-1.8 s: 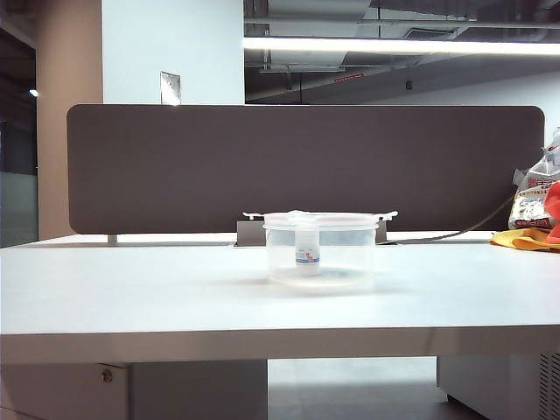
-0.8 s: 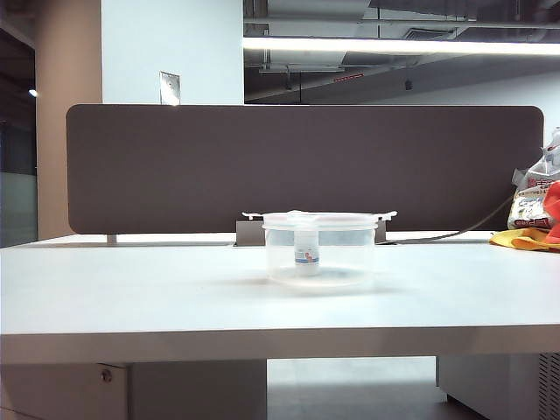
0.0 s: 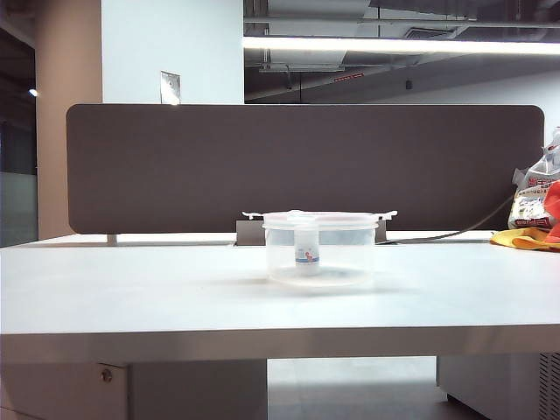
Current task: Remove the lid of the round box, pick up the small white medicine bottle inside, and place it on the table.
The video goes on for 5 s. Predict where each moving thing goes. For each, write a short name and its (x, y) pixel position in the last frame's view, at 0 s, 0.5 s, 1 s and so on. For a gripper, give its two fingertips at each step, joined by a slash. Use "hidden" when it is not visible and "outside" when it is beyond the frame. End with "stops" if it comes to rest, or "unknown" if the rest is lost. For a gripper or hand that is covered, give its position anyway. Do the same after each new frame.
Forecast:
round translucent lid: (320, 217) (320, 217) (320, 217) (320, 217) (321, 217) (322, 215) (319, 210) (313, 194) (268, 171) (210, 190) (181, 266)
robot's left gripper: outside (192, 134)/(216, 119) (222, 176)/(248, 158) (226, 208)/(252, 190) (246, 207)/(262, 193) (248, 217)/(263, 204) (253, 214)/(257, 210) (256, 189)/(260, 185) (239, 170)/(241, 169) (158, 201)/(160, 199) (124, 206)/(126, 205)
robot's right gripper: outside (411, 129)/(460, 158) (379, 180)/(408, 209) (380, 184)/(405, 210) (378, 188)/(403, 214) (375, 204)/(396, 228) (382, 209)/(388, 216) (372, 195)/(374, 199) (326, 169)/(328, 173) (230, 161)/(233, 165) (186, 191)/(208, 215)

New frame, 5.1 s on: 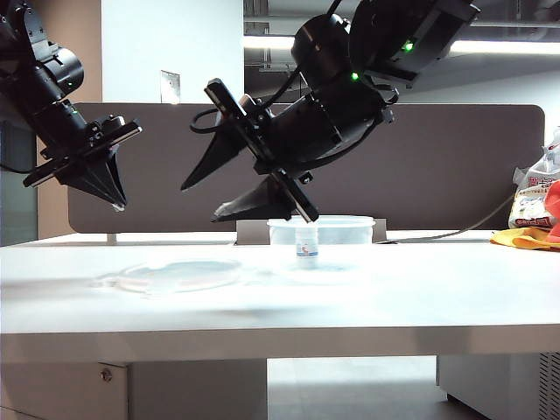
round clear plastic box: (322, 248) (322, 248) (322, 248) (322, 248) (322, 248) (322, 248) (322, 248) (322, 248) (322, 248) (322, 248) (340, 248)
small white medicine bottle: (308, 246) (308, 246) (308, 246) (308, 246) (308, 246) (308, 246) (308, 246) (309, 246) (306, 244) (327, 218) (366, 200)
robot's left gripper: (125, 206)/(127, 205) (171, 194)/(173, 193) (220, 114)/(220, 114) outside outside outside outside outside outside outside outside
robot's right gripper: (183, 186)/(211, 218) (199, 117)/(209, 132) (320, 112)/(322, 113) (316, 158)/(338, 164) (299, 216)/(339, 225) (289, 207)/(327, 218) (290, 214)/(320, 223) (287, 224)/(319, 234) (292, 226)/(312, 232) (299, 194)/(319, 200) (364, 188)/(384, 191)

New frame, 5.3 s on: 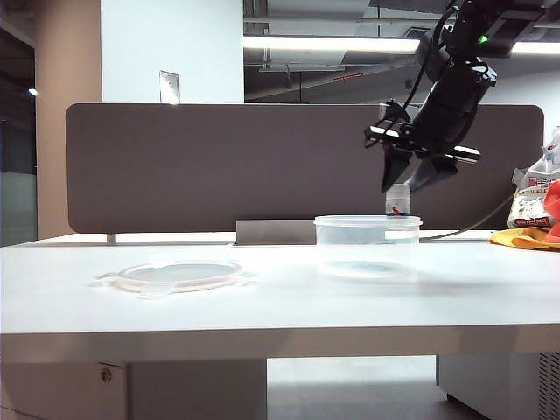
small white medicine bottle: (398, 207) (381, 161) (314, 173) (287, 214) (293, 246) (297, 250) stops
robot's left gripper: outside outside outside outside outside outside (209, 4)/(209, 4) (71, 16)/(71, 16) (11, 93)/(11, 93) outside outside
robot's right gripper: (381, 190)/(401, 194) (367, 142)/(386, 148) (296, 143)/(315, 151) (270, 206)/(290, 210) (274, 228)/(295, 232) (270, 228)/(299, 232) (269, 185)/(286, 188) (402, 97)/(404, 98) (516, 119)/(519, 120) outside outside

